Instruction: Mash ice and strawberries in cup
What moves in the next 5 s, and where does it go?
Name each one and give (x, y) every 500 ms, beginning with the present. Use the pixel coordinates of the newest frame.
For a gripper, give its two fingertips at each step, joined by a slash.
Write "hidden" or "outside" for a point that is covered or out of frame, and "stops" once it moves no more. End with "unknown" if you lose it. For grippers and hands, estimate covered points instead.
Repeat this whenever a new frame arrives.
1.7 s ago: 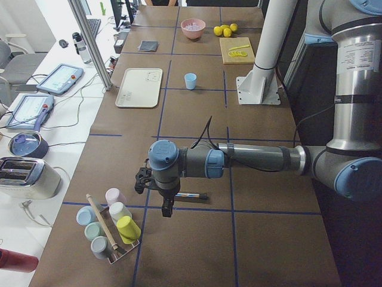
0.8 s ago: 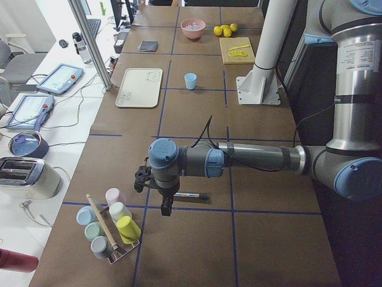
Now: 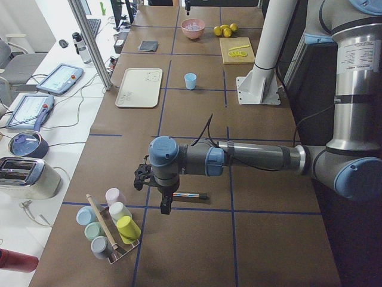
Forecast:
clear ice cube: (196, 27) (196, 27) (196, 27) (196, 27) (196, 27) (196, 27) (196, 27) (196, 27) (195, 25) (193, 24) (189, 23)
robot's right gripper: (187, 16)/(185, 11) (189, 20)/(187, 15) (190, 22)/(189, 18) (192, 23)/(190, 20) (194, 24)/(192, 21) (195, 26)/(193, 22) (195, 27)/(193, 24) (195, 27)/(193, 24) (194, 26)/(193, 24) (195, 19)/(194, 18) (189, 17)/(188, 15)

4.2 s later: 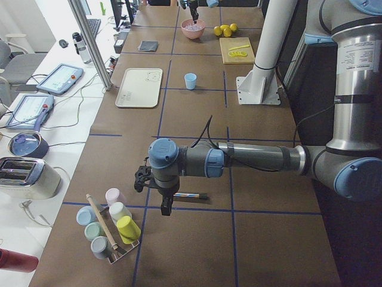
clear ice cube: (195, 25) (191, 24) (187, 23) (189, 42) (191, 61) (192, 72) (191, 74) hidden hidden hidden hidden
robot's right gripper: (194, 24)/(193, 23) (194, 16)/(193, 14) (186, 23)/(186, 22) (192, 52)/(192, 50) (193, 68)/(193, 66) (191, 74)/(191, 71) (191, 75)/(191, 72) (191, 76)/(191, 71) (189, 73)/(189, 66) (186, 48)/(186, 41) (187, 25)/(187, 19)

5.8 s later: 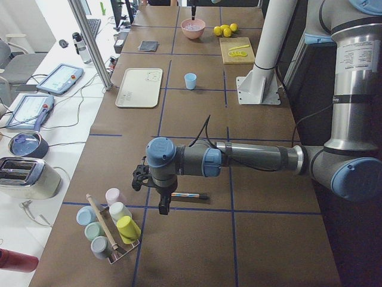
clear ice cube: (197, 29) (197, 29) (197, 29) (197, 29) (197, 29) (197, 29) (197, 29) (197, 29) (197, 28) (195, 26) (189, 24)
robot's right gripper: (192, 21)/(192, 16) (194, 24)/(195, 19) (197, 29)/(197, 23) (197, 30)/(197, 25) (197, 30)/(197, 26) (196, 30)/(196, 27) (197, 30)/(196, 27) (197, 31)/(197, 27) (197, 30)/(197, 28) (195, 26)/(195, 25) (187, 23)/(187, 22)

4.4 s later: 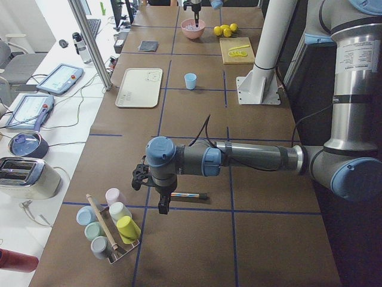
clear ice cube: (197, 27) (190, 23) (189, 36) (190, 51) (190, 66) (190, 73) (190, 76) hidden hidden hidden hidden
robot's left gripper: (166, 210)/(171, 189) (166, 210)/(171, 189) (166, 210)/(170, 189) (164, 209)/(169, 188) (160, 205)/(166, 184) (160, 206)/(166, 185) (160, 208)/(166, 187) (162, 209)/(168, 189) (161, 208)/(167, 188) (161, 206)/(167, 186) (161, 202)/(167, 182)
robot's right gripper: (196, 28)/(196, 26) (190, 23)/(190, 22) (184, 31)/(184, 29) (190, 53)/(190, 51) (190, 67)/(190, 65) (189, 75)/(189, 73) (190, 77)/(190, 75) (190, 78)/(190, 75) (189, 77)/(189, 72) (184, 65)/(185, 57) (180, 35)/(180, 29)

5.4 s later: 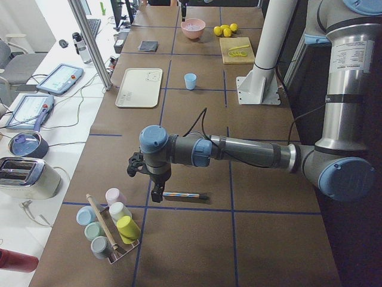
clear ice cube: (191, 29) (191, 29) (191, 29) (191, 29) (191, 29) (191, 29) (191, 28) (190, 26) (188, 24) (188, 37) (187, 50)
robot's right gripper: (183, 22)/(182, 16) (187, 22)/(186, 16) (189, 26)/(188, 21) (190, 29)/(190, 24) (191, 30)/(191, 25) (191, 30)/(191, 25) (191, 30)/(191, 26) (190, 28)/(190, 27) (187, 23)/(187, 22) (181, 27)/(181, 25) (184, 46)/(185, 45)

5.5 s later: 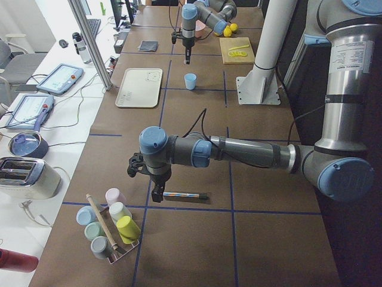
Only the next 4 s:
clear ice cube: (187, 63) (188, 71) hidden hidden hidden hidden hidden hidden hidden
robot's left gripper: (161, 199)/(167, 179) (161, 199)/(167, 179) (161, 199)/(167, 179) (160, 199)/(167, 179) (160, 197)/(166, 177) (161, 187)/(168, 168) (168, 173)/(173, 156) (178, 166)/(180, 151) (181, 165)/(182, 150)
robot's right gripper: (188, 64)/(188, 62) (189, 73)/(189, 71) (191, 76)/(191, 74) (191, 77)/(191, 73) (190, 77)/(191, 68) (185, 62)/(186, 55) (177, 38)/(176, 31) (175, 16)/(173, 11) (177, 8)/(175, 3)

